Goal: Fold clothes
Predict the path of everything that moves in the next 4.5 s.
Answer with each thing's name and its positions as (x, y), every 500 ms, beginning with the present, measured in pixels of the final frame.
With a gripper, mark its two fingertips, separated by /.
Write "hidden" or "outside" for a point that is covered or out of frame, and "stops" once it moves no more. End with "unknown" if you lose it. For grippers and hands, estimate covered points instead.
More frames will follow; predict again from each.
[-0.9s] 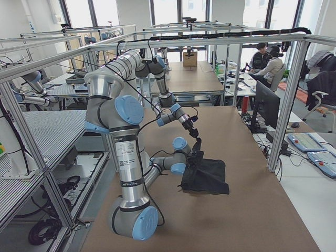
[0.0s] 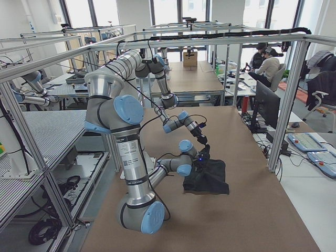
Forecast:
left gripper: (199, 170)/(200, 169) (199, 169)/(202, 167) (198, 167)/(203, 165) (195, 168)/(200, 165) (204, 175)/(208, 172) (212, 182)/(215, 178) (221, 189)/(224, 186) (232, 198)/(234, 194) (240, 212)/(242, 208) (244, 233)/(248, 227)
right gripper: (206, 145)/(207, 144) (207, 143)/(211, 142) (209, 140)/(215, 139) (212, 131)/(217, 130) (212, 129)/(217, 129) (212, 127)/(216, 127) (212, 126)/(216, 126) (212, 125)/(216, 125) (211, 122)/(214, 121) (208, 115)/(210, 114)

